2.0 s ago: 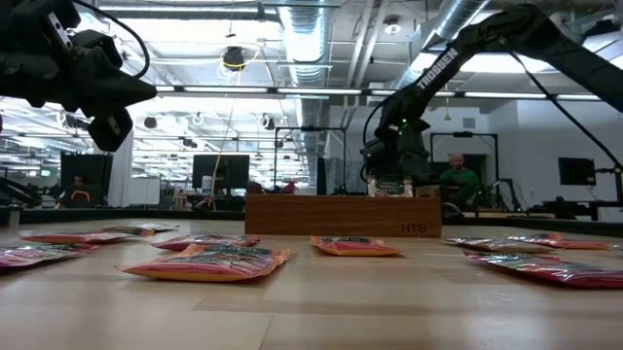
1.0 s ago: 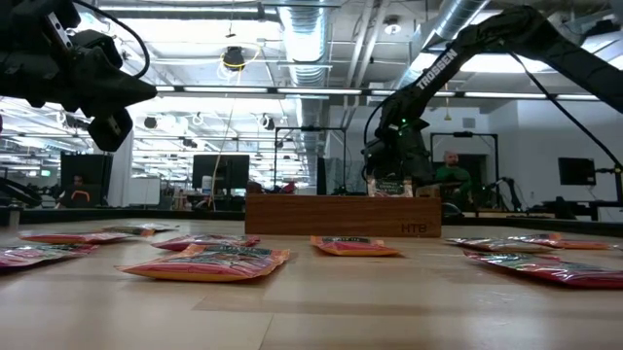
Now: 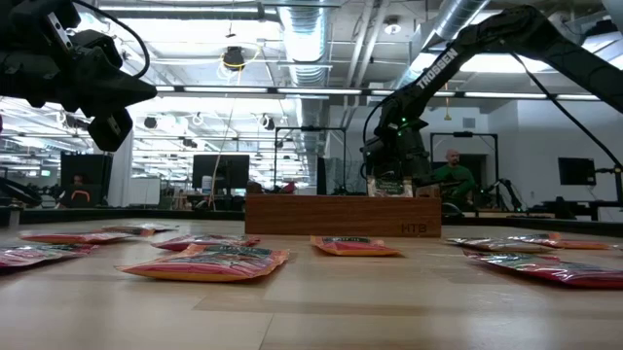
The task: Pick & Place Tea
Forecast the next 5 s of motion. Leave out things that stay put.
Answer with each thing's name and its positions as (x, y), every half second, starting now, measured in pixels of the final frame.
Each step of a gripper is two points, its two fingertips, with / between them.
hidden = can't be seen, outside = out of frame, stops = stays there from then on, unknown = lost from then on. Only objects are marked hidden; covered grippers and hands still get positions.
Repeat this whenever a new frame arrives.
cream tea packet: hidden hidden (425, 172) (409, 122) (394, 138) (389, 160) (388, 168) (392, 169) (394, 170) (392, 174) (395, 182)
robot's right gripper: (433, 229)/(434, 229) (442, 204)/(442, 204) (432, 149)/(432, 149) (416, 105)/(416, 105) (401, 115)/(401, 115) (393, 139)/(393, 139) (391, 146)/(391, 146) (392, 147)/(392, 147) (397, 148)/(397, 148) (392, 148)/(392, 148) (404, 166)/(404, 166)

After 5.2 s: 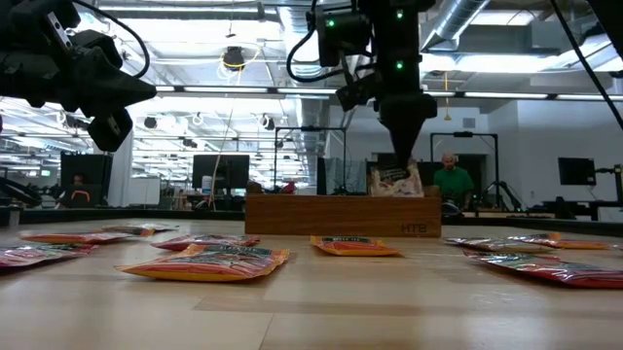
cream tea packet: (397, 186) (396, 186) (395, 186) (396, 185) (391, 206) stops
robot's right gripper: (403, 166)/(403, 166) (394, 167)/(394, 167) (400, 168)/(400, 168) (400, 167)/(400, 167) (401, 169)/(400, 167) (419, 136)/(417, 135) (485, 121)/(477, 125) (498, 191)/(486, 191) (504, 216)/(492, 216) (500, 226)/(489, 226) (499, 236)/(489, 235)

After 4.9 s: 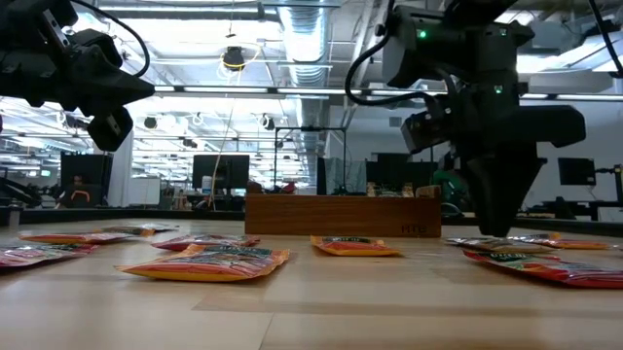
cream tea packet: (499, 245) (505, 244) (494, 215) (478, 178) (408, 159) (396, 182) (395, 186) (395, 199) (394, 208) stops
robot's left gripper: (153, 92)/(153, 92) (153, 92)/(153, 92) (153, 92)/(153, 92) (153, 91)/(153, 91) (153, 90)/(153, 90) (153, 90)/(153, 90) (153, 91)/(153, 91) (153, 91)/(153, 91) (153, 91)/(153, 91) (153, 90)/(153, 90) (157, 74)/(157, 74)
robot's right gripper: (499, 236)/(489, 235) (507, 247)/(499, 246) (507, 243)/(506, 243) (474, 168)/(474, 168) (412, 157)/(412, 157) (404, 168)/(404, 168) (402, 170)/(402, 170) (401, 171)/(401, 170) (400, 171)/(402, 167) (364, 110)/(366, 106) (406, 65)/(410, 63)

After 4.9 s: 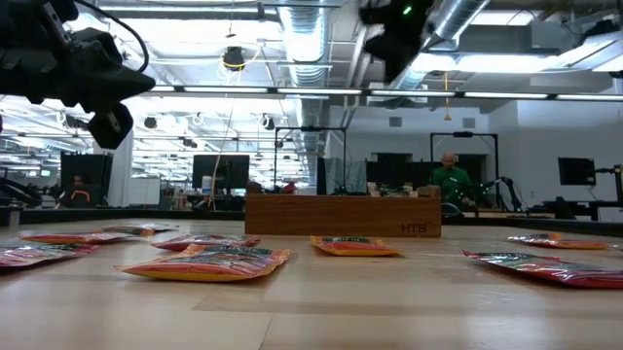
robot's left gripper: (155, 82)/(155, 82) (166, 76)/(166, 76) (172, 70)/(172, 70) (195, 43)/(195, 43) (200, 93)/(200, 93) (175, 154)/(175, 154) (154, 194)/(154, 194) (156, 196)/(156, 196) (156, 195)/(156, 195) (158, 195)/(158, 195) (165, 195)/(165, 195)
robot's right gripper: (388, 82)/(391, 80) outside outside (481, 13)/(483, 21) (489, 13)/(490, 23) (489, 14)/(490, 24) (490, 16)/(490, 26) (484, 48)/(484, 57) (489, 81)/(489, 88) (506, 41)/(501, 52) (521, 31)/(513, 43)

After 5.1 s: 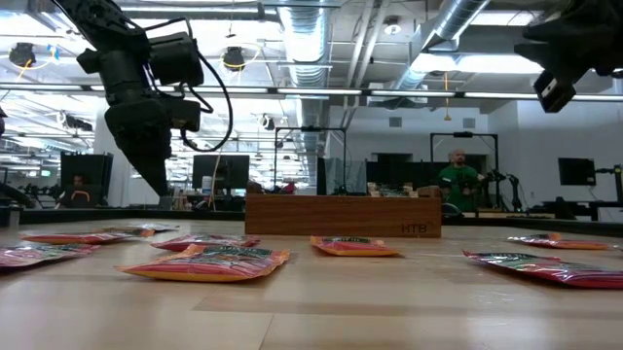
cream tea packet: (152, 227) (152, 227) (152, 227) (152, 227) (152, 227) (150, 226) (146, 223) (169, 206) (227, 135) (287, 98) (325, 90)
robot's left gripper: (165, 195)/(165, 195) (160, 211)/(160, 210) (158, 214)/(157, 212) (155, 219)/(153, 218) (157, 219)/(153, 219) (150, 232)/(147, 232) (150, 230)/(150, 230) (172, 197)/(172, 197) (228, 116)/(228, 116) (281, 76)/(281, 76) (317, 77)/(317, 77)
robot's right gripper: (522, 37)/(515, 48) (523, 33)/(515, 45) (523, 34)/(515, 45) (522, 34)/(515, 46) (522, 34)/(515, 46) (523, 34)/(515, 46) (523, 34)/(515, 46) (522, 33)/(515, 45) (505, 34)/(501, 46) (496, 47)/(496, 58) (494, 43)/(493, 53)

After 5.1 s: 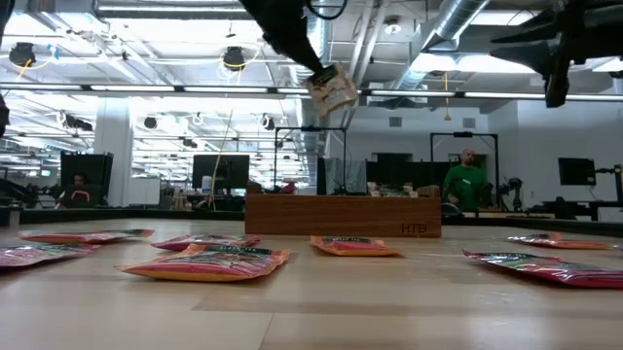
cream tea packet: (331, 89) (362, 65) (361, 67) (360, 68) (360, 68) (360, 68) (358, 69) (359, 72) (381, 120) (387, 138) (393, 156)
robot's left gripper: (324, 71)/(324, 71) (352, 50)/(352, 50) (349, 51)/(349, 51) (349, 51)/(349, 51) (349, 51)/(349, 51) (349, 51)/(349, 51) (351, 49)/(351, 49) (347, 52)/(349, 51) (284, 97)/(284, 98) (266, 142)/(267, 141) (240, 125)/(242, 121)
robot's right gripper: (488, 42)/(488, 53) (429, 27)/(430, 33) (377, 19)/(381, 30) (355, 38)/(360, 47) (358, 45)/(361, 50) (360, 47)/(360, 48) (361, 50)/(361, 50) (362, 53)/(362, 53) (379, 97)/(379, 97) (391, 127)/(391, 127) (397, 140)/(397, 140)

